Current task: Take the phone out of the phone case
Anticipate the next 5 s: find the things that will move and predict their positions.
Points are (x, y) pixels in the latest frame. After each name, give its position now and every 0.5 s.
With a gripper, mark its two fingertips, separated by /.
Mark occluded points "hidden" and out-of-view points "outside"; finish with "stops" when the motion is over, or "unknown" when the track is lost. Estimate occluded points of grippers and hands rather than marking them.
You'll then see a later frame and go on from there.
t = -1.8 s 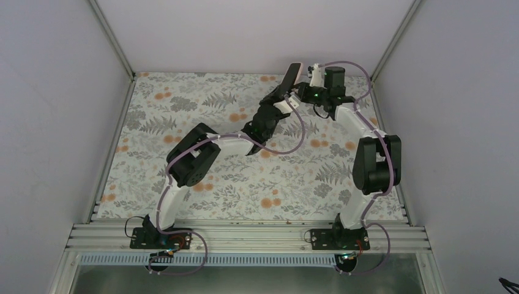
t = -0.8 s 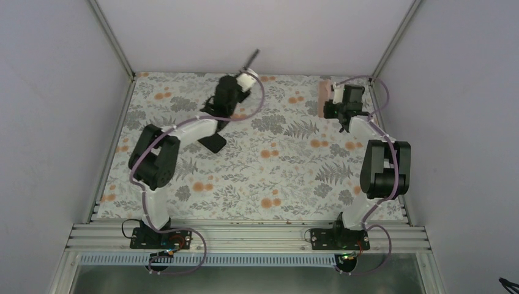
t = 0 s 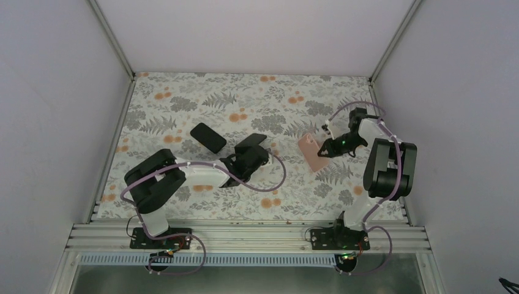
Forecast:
black phone: (250, 144) hidden hidden (255, 156) stops
blue-edged phone: (208, 137) (208, 137) (208, 137) (208, 137) (208, 137) (209, 138) (221, 144) (230, 147) (229, 142) (227, 137) (226, 137)
black phone case: (208, 137) (208, 137) (208, 137) (208, 137) (208, 137) (209, 138) (221, 144) (230, 147) (229, 142) (227, 137) (226, 137)
robot's left gripper: (248, 145)/(248, 147) (273, 146)/(273, 173) (175, 93)/(193, 108) (172, 113)/(189, 124) (175, 115)/(192, 125) (176, 117)/(193, 127) (183, 118)/(199, 127) (203, 130)/(212, 133) (209, 131)/(215, 132) (217, 131)/(220, 131) (219, 129)/(219, 129)
robot's right gripper: (319, 154)/(320, 154) (324, 126)/(345, 117) (235, 135)/(248, 120) (205, 147)/(218, 130) (207, 149)/(220, 133) (209, 146)/(219, 133) (227, 155)/(237, 141) (231, 154)/(241, 140) (229, 149)/(239, 134) (227, 145)/(237, 130) (227, 144)/(237, 129)

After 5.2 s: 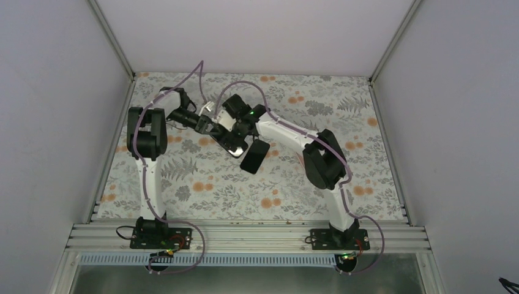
blue-edged phone: (228, 140) (235, 115) (250, 131) (250, 132) (250, 133) (251, 130) (254, 146) (256, 148) (257, 143) (257, 143) (260, 140)
black phone case: (228, 140) (235, 115) (250, 131) (250, 132) (250, 133) (251, 130) (254, 146) (256, 148) (257, 143) (257, 143) (260, 140)
robot's left gripper: (221, 133)/(222, 133) (228, 109)/(228, 111) (242, 124)/(242, 126) (242, 124)/(241, 126) (241, 125)/(241, 128) (244, 125)/(243, 128) (248, 136)/(247, 139) (249, 140)/(248, 142) (250, 135)/(249, 137) stops
robot's right gripper: (226, 145)/(239, 126) (274, 130)/(281, 115) (269, 144)/(271, 131) (268, 146)/(269, 134) (269, 144)/(270, 133) (271, 141)/(272, 131) (276, 120)/(279, 111) (284, 136)/(287, 123) (274, 164)/(275, 148) (276, 158)/(277, 145) (280, 153)/(281, 142)

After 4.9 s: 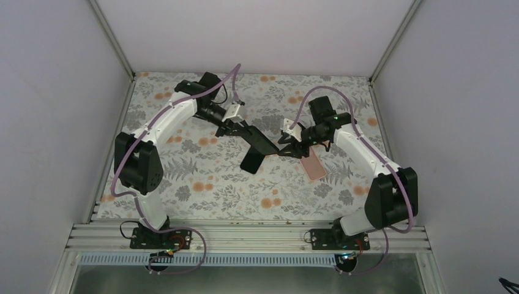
blue-edged phone: (259, 140) (263, 140) (266, 140) (266, 139) (268, 138) (269, 138) (267, 144) (265, 140) (275, 133) (283, 126) (281, 133)
black phone case: (259, 140) (263, 140) (266, 140) (266, 139) (268, 138) (269, 138) (268, 144) (266, 140) (276, 133) (283, 126) (282, 133)
robot's left gripper: (252, 134)/(251, 137) (256, 136)/(255, 138) (258, 136)/(257, 138) (259, 134)/(258, 137) (261, 137)/(260, 140) (262, 135)/(261, 137) (260, 138)/(259, 140) (258, 131)/(257, 133) (257, 110)/(254, 124) (260, 115)/(261, 130) (271, 113)/(270, 128)
robot's right gripper: (280, 153)/(281, 142) (282, 153)/(283, 143) (284, 151)/(285, 142) (284, 147)/(286, 137) (286, 143)/(289, 132) (285, 145)/(289, 132) (271, 148)/(275, 134) (263, 139)/(263, 138) (277, 133)/(278, 132) (284, 125)/(285, 124) (281, 134)/(281, 133)

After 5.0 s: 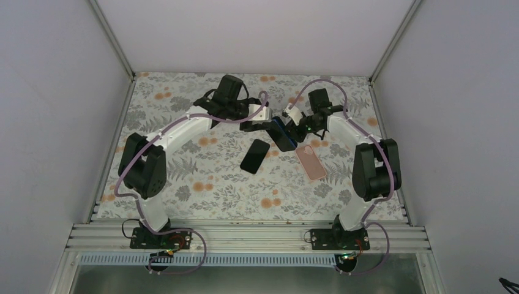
blue-edged phone: (281, 134) (277, 138) (276, 139) (276, 139) (276, 140) (275, 142) (274, 141) (277, 139) (277, 135) (260, 121) (201, 132)
black phone case: (281, 134) (278, 138) (277, 139) (277, 139) (277, 139) (276, 141) (276, 140) (281, 135) (282, 132) (288, 127) (290, 118)
robot's left gripper: (271, 113)/(270, 128) (272, 119)/(269, 133) (273, 124)/(271, 134) (274, 124)/(272, 134) (276, 123)/(274, 131) (271, 128)/(269, 136) (271, 128)/(269, 133) (270, 129)/(268, 135) (271, 134)/(270, 135) (259, 112)/(259, 114) (196, 130)/(196, 131)
robot's right gripper: (280, 134)/(281, 133) (277, 138)/(278, 137) (275, 138)/(276, 137) (276, 139)/(276, 138) (276, 139)/(277, 137) (275, 140)/(275, 139) (275, 140)/(275, 138) (276, 132)/(276, 131) (277, 133)/(277, 132) (289, 127)/(290, 126) (292, 117)/(293, 116)

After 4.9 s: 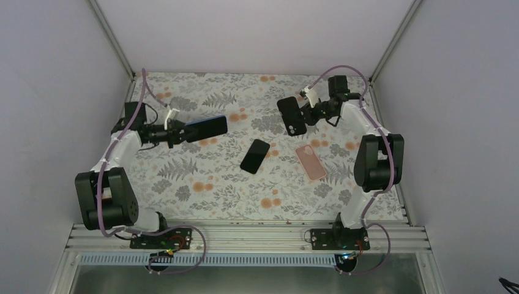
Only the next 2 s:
blue-edged phone: (204, 129) (186, 145) (189, 150) (192, 159) (193, 161)
black phone case: (291, 116) (285, 130) stops
robot's left gripper: (196, 129)/(197, 130) (178, 150)/(178, 151) (179, 150)/(180, 152) (176, 143)/(180, 154) (180, 95)/(193, 117)
robot's right gripper: (293, 116)/(294, 116) (286, 131)/(287, 130) (287, 133)/(288, 132) (285, 129)/(292, 126) (290, 106)/(306, 87)

